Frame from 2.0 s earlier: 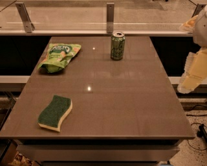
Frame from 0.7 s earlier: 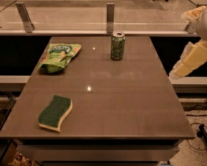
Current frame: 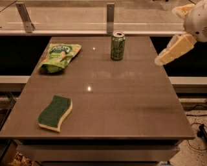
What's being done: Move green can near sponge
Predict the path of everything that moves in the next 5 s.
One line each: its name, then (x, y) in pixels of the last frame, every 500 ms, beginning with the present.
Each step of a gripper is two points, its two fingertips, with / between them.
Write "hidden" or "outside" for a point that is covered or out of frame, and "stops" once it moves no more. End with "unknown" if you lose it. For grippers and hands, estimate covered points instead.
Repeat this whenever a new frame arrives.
robot gripper: (158, 62)/(174, 11) (150, 59)/(166, 14) (147, 57)/(164, 16) (146, 56)/(162, 17) (142, 56)/(158, 21) (137, 58)/(153, 26) (131, 59)/(147, 29) (124, 58)/(141, 30) (118, 58)/(136, 30) (113, 57)/(131, 31) (111, 56)/(128, 30)

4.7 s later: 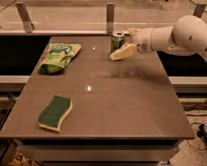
green soda can: (118, 46) (118, 46) (118, 46) (118, 46) (115, 47) (113, 48) (112, 48) (111, 47) (112, 45) (112, 46) (112, 49)
robot gripper: (112, 57)/(129, 30) (111, 55)/(128, 30) (109, 54)/(125, 29) (107, 52)/(121, 30) (106, 49)/(117, 32) (106, 46)/(114, 34) (105, 46)/(113, 34) (104, 45)/(112, 33) (105, 42)/(113, 30) (104, 44)/(113, 30) (103, 48)/(112, 32)

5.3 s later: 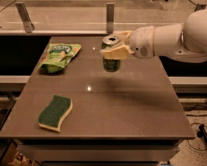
green soda can: (111, 54) (110, 60) (109, 66) (107, 73) (106, 79) (100, 84) (95, 86) (93, 89) (93, 91) (92, 91) (92, 90)
robot gripper: (102, 52)/(111, 36) (100, 59)/(110, 43) (97, 67)/(108, 49) (96, 74)/(106, 55) (94, 80)/(105, 61) (88, 85)/(98, 67) (84, 88)/(94, 69) (82, 90)/(92, 72) (82, 92)/(93, 74) (81, 92)/(92, 74) (80, 91)/(91, 72)

